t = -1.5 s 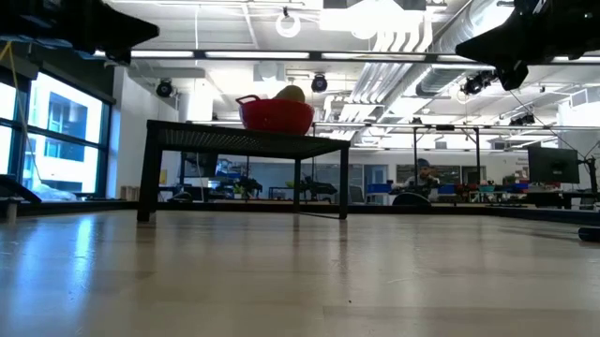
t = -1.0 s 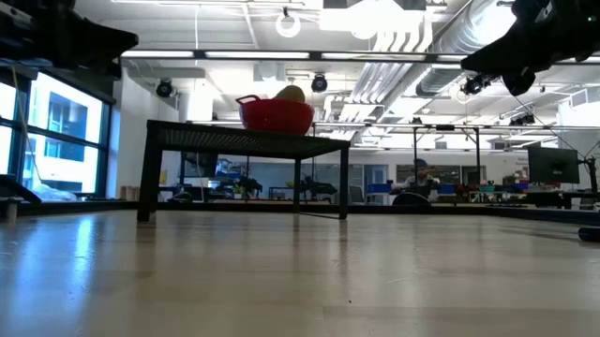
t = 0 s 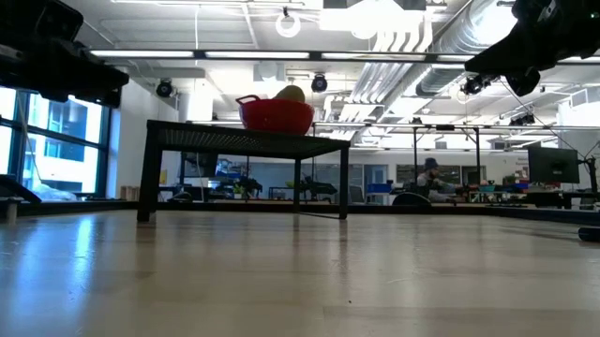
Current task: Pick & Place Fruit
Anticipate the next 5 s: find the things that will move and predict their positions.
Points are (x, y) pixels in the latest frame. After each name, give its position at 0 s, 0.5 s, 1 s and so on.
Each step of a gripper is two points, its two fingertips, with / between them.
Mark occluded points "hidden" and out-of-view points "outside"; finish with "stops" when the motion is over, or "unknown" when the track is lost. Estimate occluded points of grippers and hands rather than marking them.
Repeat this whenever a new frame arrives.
black knife: (596, 234) (596, 234) (596, 234) (596, 234) (596, 234) (596, 234) (596, 234) (595, 234) (585, 226) (540, 171) (437, 99)
robot's left gripper: (124, 82)/(124, 82) (134, 73)/(134, 73) (138, 80)/(138, 80) stops
robot's right gripper: (464, 68)/(464, 68) (458, 74)/(458, 74) (442, 110)/(442, 110) (488, 124)/(488, 124) outside outside outside outside outside (569, 179)/(579, 182) (469, 125)/(476, 131)

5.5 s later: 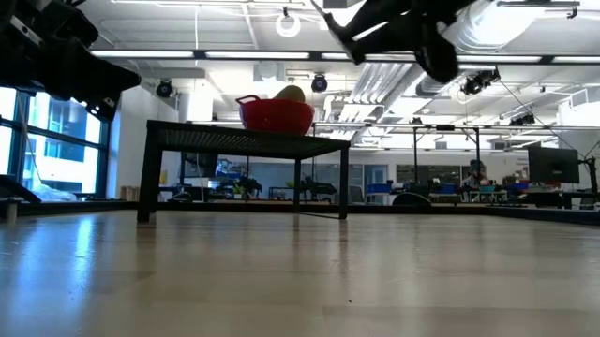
black knife: (334, 27) (300, 16) (282, 28) stops
robot's left gripper: (138, 78)/(138, 78) (151, 58)/(139, 38) (168, 47)/(148, 15) (188, 48)/(169, 17) (233, 36)/(220, 5) (277, 25)/outside (289, 28)/outside (289, 20)/outside (288, 13)/(287, 0) stops
robot's right gripper: (346, 41)/(350, 51) (303, 28)/(307, 36) (281, 39)/(285, 48) (281, 40)/(285, 48) (281, 41)/(285, 49) (280, 36)/(284, 45) (280, 30)/(284, 39) (280, 32)/(284, 41) (280, 32)/(284, 41) (280, 32)/(284, 40) (277, 27)/(283, 41)

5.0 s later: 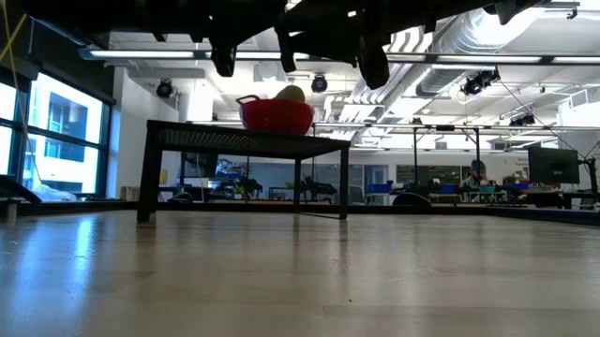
black knife: (281, 27) (282, 28) (275, 8) (218, 18) (175, 18) (170, 30) (179, 59) (186, 91) (192, 123) stops
robot's left gripper: (288, 12)/(286, 2) (288, 12)/(287, 2) outside (220, 13)/(220, 5) (169, 44)/(172, 38) (180, 17)/(185, 12) (186, 80)/(192, 78) (192, 116)/(199, 114) (191, 131)/(198, 130) (194, 133)/(206, 130) (219, 91)/(223, 89)
robot's right gripper: (277, 27)/(283, 41) (276, 12)/(290, 48) (321, 18)/(331, 49) (347, 49)/(352, 72) (356, 57)/(358, 76) (358, 61)/(359, 79) (366, 55)/(365, 76) stops

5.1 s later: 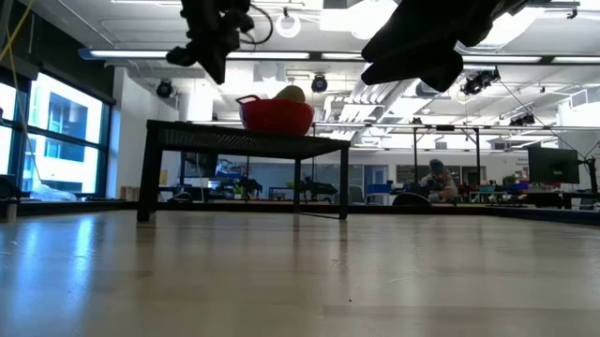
robot's left gripper: (220, 83)/(222, 82) (241, 59)/(241, 59) (271, 23)/(271, 23) (271, 14)/(271, 14) (278, 10)/(278, 10) (275, 18)/(275, 18) (267, 34)/(267, 34) (218, 13)/(218, 13) (162, 16)/(162, 16) (136, 18)/(136, 18) (124, 23)/(124, 23)
robot's right gripper: (367, 57)/(366, 78) (353, 55)/(355, 72) (329, 59)/(330, 59) (323, 53)/(323, 53) (320, 54)/(320, 54) (323, 57)/(323, 57) (330, 69)/(330, 69) stops

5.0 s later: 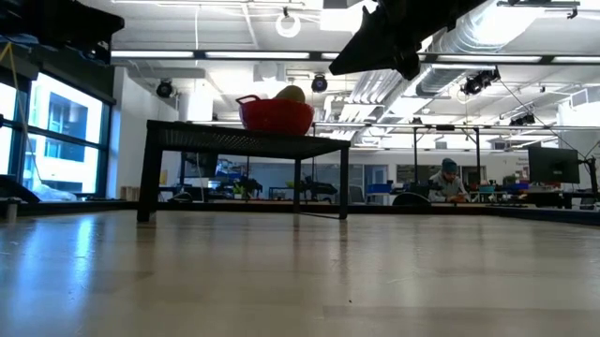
robot's left gripper: (124, 23)/(124, 23) (132, 54)/(132, 54) (132, 78)/(132, 78) stops
robot's right gripper: (331, 71)/(331, 71) (331, 71)/(331, 71) (333, 64)/(333, 64) (384, 10)/(384, 10) (404, 22)/(404, 22) (451, 20)/(451, 20) (471, 21)/(471, 21) (477, 26)/(477, 26) (468, 60)/(468, 60) (470, 79)/(470, 79) (471, 82)/(471, 82)

